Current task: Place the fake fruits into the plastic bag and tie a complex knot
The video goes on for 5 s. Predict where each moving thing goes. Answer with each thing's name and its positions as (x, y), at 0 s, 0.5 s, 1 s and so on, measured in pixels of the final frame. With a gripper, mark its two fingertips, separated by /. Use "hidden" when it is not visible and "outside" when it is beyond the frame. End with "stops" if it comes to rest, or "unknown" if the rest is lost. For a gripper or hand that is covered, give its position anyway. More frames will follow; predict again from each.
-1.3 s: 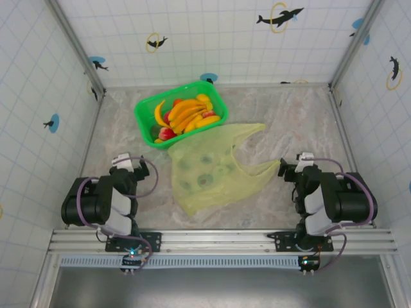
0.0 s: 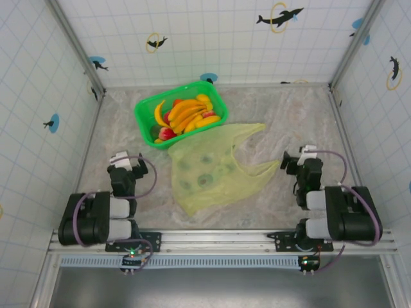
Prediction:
yellow-green plastic bag: (212, 168) (212, 168) (212, 168) (214, 167) (226, 163) (266, 127) (274, 104) (269, 132) (264, 145) (258, 151) (253, 152)
robot's left gripper: (118, 160)/(140, 155) (134, 135)/(160, 138) (144, 136)/(168, 133) (147, 154)/(169, 152) (147, 153)/(170, 151) (149, 138)/(172, 136) (177, 113)/(195, 112) (200, 140)/(205, 128) (208, 128)/(203, 113) (215, 130)/(209, 114) (212, 125)/(206, 111)
robot's right gripper: (285, 152)/(308, 155) (247, 132)/(272, 126) (276, 139)/(296, 148) (264, 134)/(269, 150) (256, 115)/(256, 118) (279, 52)/(279, 52) (239, 102)/(239, 102) (230, 107)/(230, 107) (214, 117)/(214, 117) (208, 122)/(208, 122) (205, 136)/(205, 136)

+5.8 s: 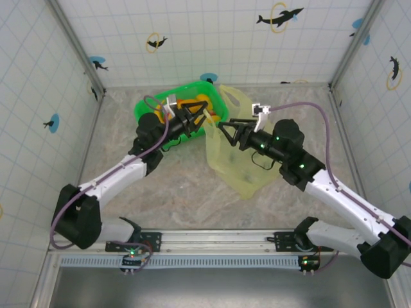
yellow-green plastic bag: (244, 149) (240, 153) (239, 155) (239, 155) (239, 155) (239, 155) (232, 149) (209, 150) (180, 159) (166, 166) (164, 166)
robot's left gripper: (208, 112)/(207, 104) (211, 118)/(214, 111) (208, 102)/(208, 102) (171, 140)/(173, 127) (178, 132)/(177, 119) (187, 126)/(186, 114) (190, 118)/(190, 118) (213, 61)/(213, 61) (196, 125)/(196, 125) (158, 145)/(158, 145) (147, 141)/(147, 141)
robot's right gripper: (220, 125)/(230, 122) (230, 123)/(240, 122) (235, 128)/(248, 127) (237, 146)/(249, 144) (237, 150)/(249, 148) (238, 151)/(250, 150) (240, 152)/(251, 150) (239, 178)/(244, 177) (236, 137)/(248, 133) (205, 112)/(219, 111) (204, 109)/(212, 109)

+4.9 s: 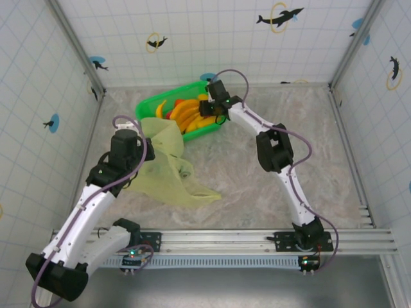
yellow-green plastic bag: (164, 167) (166, 160) (167, 154) (162, 147) (161, 144) (161, 142) (160, 139) (158, 136) (152, 133) (156, 129) (172, 125)
green plastic basket: (182, 114) (209, 117) (230, 120) stops
bunch of yellow bananas: (189, 113) (217, 116) (240, 119) (243, 118) (244, 118) (244, 118) (244, 118) (246, 118) stops
single yellow banana: (161, 116) (188, 118) (210, 121) (210, 120) (211, 120) (212, 120) (214, 120) stops
red peach with green leaf: hidden hidden (203, 135) (203, 135) (203, 135) (202, 133) (201, 128) (203, 126) (203, 118) (188, 119) (172, 135)
dark green avocado: hidden hidden (202, 128) (202, 128) (202, 128) (201, 125) (200, 118) (201, 115) stops
large yellow mango: (209, 121) (233, 129) (252, 136) hidden hidden (251, 135) (250, 135) (249, 135) hidden (250, 135) (252, 135)
plump yellow mango: (195, 124) (218, 129) (238, 133) hidden hidden (236, 134) (236, 133) (236, 133) (236, 133) (237, 133) (240, 132)
small yellow mango: hidden hidden (215, 139) hidden hidden (212, 138) (207, 137) (207, 137) (207, 136) (206, 136) hidden
yellow lemon: (204, 99) (233, 105) (257, 110) (257, 110) (257, 110) (257, 110) (256, 110) (257, 110) (257, 110) hidden (257, 111)
small orange: (179, 103) (208, 107) (232, 109) hidden (231, 110) (231, 110) hidden (239, 110) stops
red apple: (170, 117) (198, 119) (220, 120) (222, 119) (223, 119) hidden hidden hidden hidden hidden (226, 116)
robot's left gripper: (146, 141)/(147, 141) (148, 140)/(148, 140) (156, 128)/(156, 128) (152, 117)/(152, 117) (151, 116)/(151, 116) (152, 114)/(152, 114) (154, 108)/(154, 107) (156, 106)/(156, 106) (156, 91)/(156, 91) (159, 65)/(159, 65) (161, 66)/(161, 66)
robot's right gripper: (200, 109)/(213, 108) (226, 116)/(231, 116) (253, 120)/(268, 121) (213, 118)/(224, 114) (203, 137)/(208, 124) (201, 138)/(202, 126) (199, 135)/(201, 123) (198, 131)/(200, 119) (205, 115)/(210, 104) (177, 139)/(182, 125) (167, 137)/(175, 126)

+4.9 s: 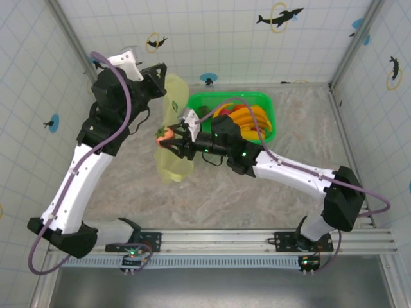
yellow-green plastic bag: (173, 128) (168, 110) (168, 136) (164, 136) (177, 124) (172, 133) (165, 137) stops
red peach with green leaf: (165, 136) (199, 132) (175, 124) (159, 161) hidden (175, 141) stops
dark green avocado: (204, 113) (204, 113) hidden (204, 113) (204, 113) (204, 113) (203, 113) (202, 114) (202, 116) (209, 97) (196, 108)
robot's left gripper: (165, 66)/(165, 66) (150, 66)/(150, 66) (167, 75)/(167, 75) (161, 73)/(161, 73) (166, 82)/(166, 82) (136, 103)/(136, 103) (119, 101)/(119, 100) (120, 100)/(120, 100) (125, 101)/(125, 101) (130, 101)/(131, 101) (138, 101)/(138, 101)
robot's right gripper: (161, 142)/(168, 130) (192, 134)/(202, 127) (168, 127)/(179, 119) (169, 139)/(188, 124) (197, 126)/(217, 112) (212, 96)/(230, 92) (204, 96)/(217, 97) (197, 116)/(212, 111) (199, 118)/(209, 115) (205, 105)/(217, 101) (186, 111)/(196, 103)

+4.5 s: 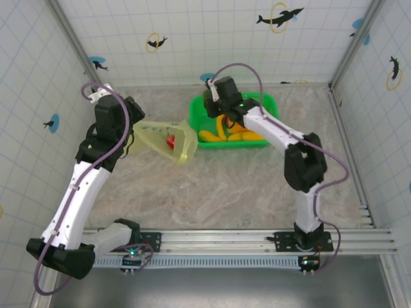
yellow-green plastic bag: (162, 138) (162, 137) (162, 135) (162, 135) (166, 136) (169, 139) (169, 140) stops
green plastic basket: (234, 121) (235, 121) (236, 121) (236, 121) (235, 121) (234, 121) (235, 120) (236, 120) (239, 118) (241, 117) (243, 116)
bunch of yellow bananas: (247, 120) (246, 120) (245, 120) (244, 120) (241, 121) (238, 122) (237, 121) (238, 119) stops
red peach with green leaf: (173, 141) (173, 140) (172, 139) (171, 138) (167, 139) (163, 139) stops
dark green avocado: (209, 97) (196, 108) (183, 120) (175, 130) (173, 139) (171, 143) stops
large yellow mango: (254, 135) (255, 136) (256, 136) (256, 136) hidden (256, 136) (257, 136) (258, 136) (260, 135) (262, 134) (263, 133)
plump yellow mango: (238, 135) hidden hidden hidden hidden (241, 134) (242, 133) (244, 132) (245, 130) (247, 128) (248, 126)
small yellow mango: (210, 137) hidden hidden hidden (212, 137) (211, 136) (210, 135) (207, 133) (209, 130) (210, 127) (212, 124)
red-yellow apple: hidden hidden hidden (262, 131) (262, 131) hidden hidden (263, 128) (265, 128) (268, 127) (270, 127)
red apple: (229, 119) (229, 118) (229, 117) (229, 116) hidden (227, 116) (228, 116) (229, 116) (230, 114) (232, 112) (234, 110)
robot's left gripper: (130, 101)/(130, 101) (138, 101)/(138, 101) (141, 97)/(141, 96) (150, 96)/(150, 96) (149, 95)/(149, 95) (148, 103)/(148, 103) (152, 109)/(152, 109) (152, 110)/(152, 110) (154, 111)/(154, 111) stops
robot's right gripper: (205, 105)/(216, 101) (186, 110)/(197, 102) (167, 144)/(176, 133) (168, 130)/(184, 117) (199, 113)/(212, 105) (239, 129)/(255, 125) (239, 133)/(256, 125) (248, 117)/(257, 114) (242, 130)/(260, 123) (248, 140)/(263, 135) (248, 131)/(258, 129)

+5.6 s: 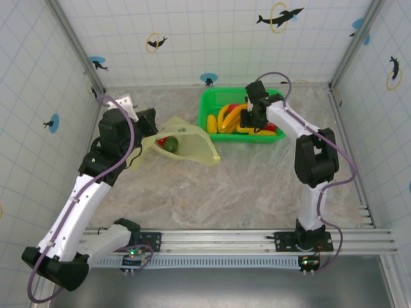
plump yellow mango: (248, 127) hidden hidden hidden hidden (254, 121) (254, 110) (222, 115) (188, 141) (182, 150) (184, 154)
robot's left gripper: (154, 111)/(154, 111) (153, 111)/(153, 111) (153, 112)/(153, 112) (153, 112)/(153, 112) (155, 112)/(155, 112) (155, 112)/(155, 112) (154, 111)/(154, 111) (154, 108)/(154, 108) (155, 109)/(155, 109) (161, 108)/(162, 108) (164, 106)/(165, 106)
robot's right gripper: (241, 124)/(251, 125) (236, 135)/(253, 135) (242, 130)/(251, 130) (246, 116)/(255, 116) (252, 119)/(261, 123) (247, 120)/(257, 124) (250, 114)/(256, 116) (225, 117)/(231, 116) (181, 158)/(186, 150) (183, 150)/(190, 138) (182, 135)/(196, 117)

